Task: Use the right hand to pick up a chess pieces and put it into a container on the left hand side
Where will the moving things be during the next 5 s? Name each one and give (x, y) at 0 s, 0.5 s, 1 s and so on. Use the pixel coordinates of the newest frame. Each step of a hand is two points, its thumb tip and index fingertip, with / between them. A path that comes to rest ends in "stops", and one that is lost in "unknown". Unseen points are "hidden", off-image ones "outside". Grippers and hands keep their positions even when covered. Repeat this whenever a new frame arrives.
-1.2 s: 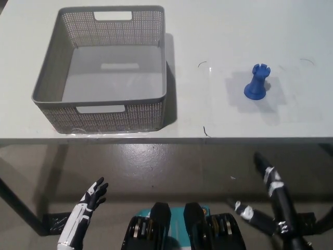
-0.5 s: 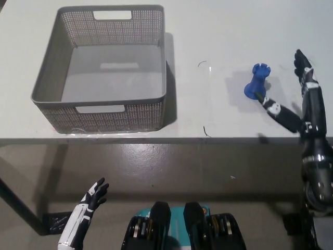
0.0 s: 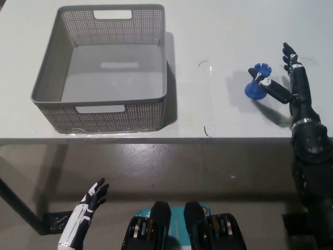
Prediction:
blue chess rook: (258, 82) (258, 82) (258, 82) (263, 81) (269, 71) (253, 31) (187, 2) (113, 22) (93, 66) (87, 91) (101, 86)
right robot hand: (249, 69)/(285, 43) (244, 73)/(276, 54) (239, 78)/(272, 60) (251, 75)/(278, 63) (265, 61)/(285, 59) (249, 23)/(271, 20) (184, 1)/(205, 0) (106, 17)/(122, 8) (94, 41)/(106, 20) (103, 54)/(117, 28) (110, 36)/(134, 6)

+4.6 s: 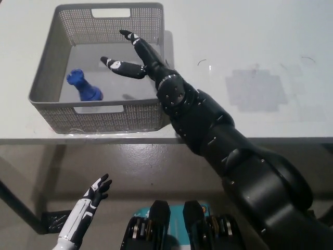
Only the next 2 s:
blue chess rook: (86, 88) (105, 85) (93, 87) stops
right robot hand: (101, 58)/(120, 31) (112, 31)/(138, 0) (174, 65)/(202, 20) (232, 150)/(264, 102) (238, 195)/(268, 151)

